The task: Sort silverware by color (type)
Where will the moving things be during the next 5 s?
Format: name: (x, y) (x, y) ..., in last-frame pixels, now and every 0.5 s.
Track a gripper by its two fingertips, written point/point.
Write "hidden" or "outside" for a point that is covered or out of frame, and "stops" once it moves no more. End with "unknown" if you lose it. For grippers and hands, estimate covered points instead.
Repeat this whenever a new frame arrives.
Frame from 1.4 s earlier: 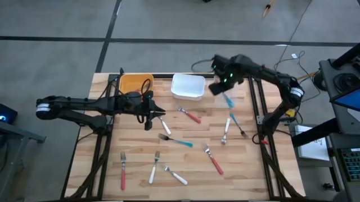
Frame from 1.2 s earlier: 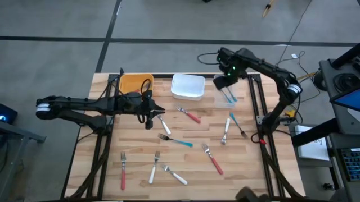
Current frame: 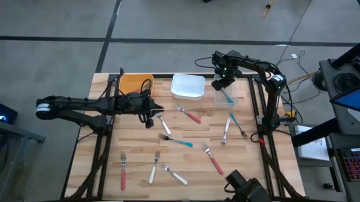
white-handled fork: (164, 123) (164, 123) (164, 123) (164, 123) (164, 123) (164, 123) (164, 123) (164, 123) (163, 124) (161, 118) (161, 108)
robot's left gripper: (164, 109)/(164, 110) (162, 110)/(163, 111) (160, 112)/(160, 113) (159, 118)/(160, 119) (161, 128)/(162, 128) (166, 124)/(167, 125) (160, 121)/(162, 121) (161, 121)/(164, 122) (161, 121)/(164, 122) (161, 120)/(162, 120) (163, 109)/(163, 109)
robot's right gripper: (224, 88)/(226, 87) (216, 82)/(218, 80) (205, 89)/(206, 87) (207, 109)/(208, 107) (210, 107)/(211, 105) (213, 105)/(214, 103) (213, 105)/(214, 102) (214, 104)/(215, 102) (214, 104)/(215, 102) (214, 104)/(215, 102) (209, 102)/(211, 99)

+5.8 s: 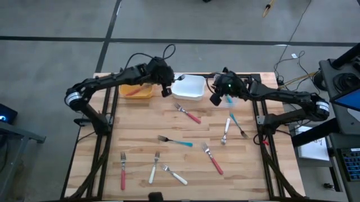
white-handled fork: (172, 82) (179, 82) (179, 87) (179, 89) (179, 89) hidden hidden hidden hidden hidden hidden
robot's left gripper: (174, 80)/(174, 80) (182, 79)/(182, 79) (184, 82)/(184, 82) (184, 83)/(184, 83) (184, 85)/(185, 86) (183, 85)/(185, 88) (184, 87)/(187, 91) (182, 88)/(185, 92) (182, 90)/(185, 93) (181, 91)/(184, 94) (182, 93)/(183, 94)
robot's right gripper: (211, 86)/(212, 84) (216, 79)/(217, 78) (217, 78)/(218, 77) (217, 79)/(219, 77) (218, 79)/(219, 78) (218, 80)/(219, 79) (218, 80)/(219, 79) (219, 83)/(220, 81) stops

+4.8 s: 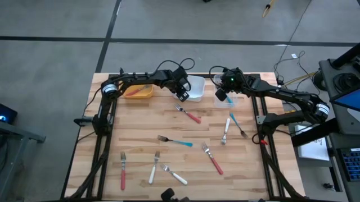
teal-handled fork: (238, 126) (238, 126) (238, 126) (238, 126) (238, 126) (238, 126) (238, 126) (238, 125) (234, 122) (223, 115) (212, 108)
robot's left gripper: (181, 92)/(183, 94) (183, 91)/(184, 92) (185, 86)/(185, 88) (184, 83)/(185, 86) (191, 93)/(191, 95) (189, 95)/(189, 97) (183, 96)/(183, 99) (181, 98)/(181, 100) (182, 97)/(182, 99) (183, 100)/(183, 103) (187, 99)/(188, 105)
robot's right gripper: (220, 84)/(221, 82) (220, 84)/(221, 83) (220, 84)/(221, 83) (216, 88)/(218, 87) (212, 105)/(214, 105) (225, 119)/(226, 118) (235, 122)/(238, 121) (235, 126)/(239, 124) (236, 124)/(237, 124) (226, 115)/(226, 114) (210, 107)/(210, 107)

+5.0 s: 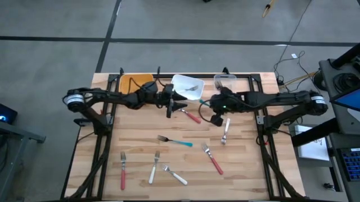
teal-handled fork: (212, 108) hidden hidden hidden hidden hidden (205, 74) (204, 74) (203, 74) (201, 76) (204, 78)
robot's left gripper: (187, 99)/(188, 105) (196, 102)/(197, 108) (200, 102)/(201, 107) (201, 106)/(201, 106) (202, 103)/(202, 103) (201, 90)/(201, 90) (199, 81)/(199, 81) (196, 80)/(196, 80) (197, 83)/(197, 83) stops
robot's right gripper: (210, 107)/(210, 107) (209, 102)/(209, 101) (207, 102)/(207, 102) (207, 102)/(206, 102) (208, 99)/(208, 96) (216, 86)/(218, 82) (217, 84)/(219, 82) (210, 81)/(214, 78) (203, 75)/(207, 73) (198, 73)/(199, 73) (200, 72)/(200, 72)

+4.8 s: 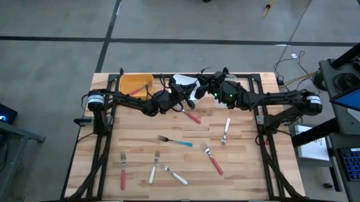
teal-handled fork: (200, 77) (210, 78) (217, 79) (220, 82) (224, 86) (226, 88) (226, 88) (225, 87) (224, 89) (223, 91) (223, 92)
robot's left gripper: (196, 84)/(196, 84) (194, 82)/(197, 85) (179, 71)/(181, 74) (165, 67)/(167, 69) (164, 66)/(166, 69) (164, 67)/(166, 70) stops
robot's right gripper: (198, 74)/(198, 73) (206, 69)/(206, 69) (214, 72)/(214, 72) (224, 85)/(224, 85) (224, 89)/(225, 89) (224, 89)/(224, 89) (224, 88)/(224, 88) (223, 88)/(223, 88) (222, 87)/(222, 87) stops

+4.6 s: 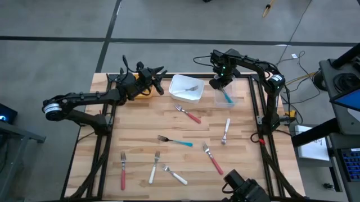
teal-handled fork: (175, 141) (175, 141) (175, 141) (175, 141) (175, 141) (175, 141) (175, 141) (177, 138) (185, 124) (201, 100) (211, 90)
robot's left gripper: (164, 67)/(167, 70) (166, 73)/(168, 75) (169, 106)/(169, 109) (170, 122)/(170, 125) (169, 127)/(169, 130) (165, 119)/(166, 122) (162, 116)/(162, 119) (161, 103)/(162, 106) (158, 98)/(159, 102) (157, 97)/(158, 100) (154, 93)/(156, 97)
robot's right gripper: (222, 88)/(223, 87) (220, 85)/(223, 83) (210, 83)/(213, 80) (196, 107)/(198, 103) (183, 131)/(183, 128) (173, 140)/(173, 136) (172, 143)/(172, 139) (172, 140)/(172, 140) (180, 124)/(180, 123) (198, 95)/(198, 95) (209, 87)/(210, 87)

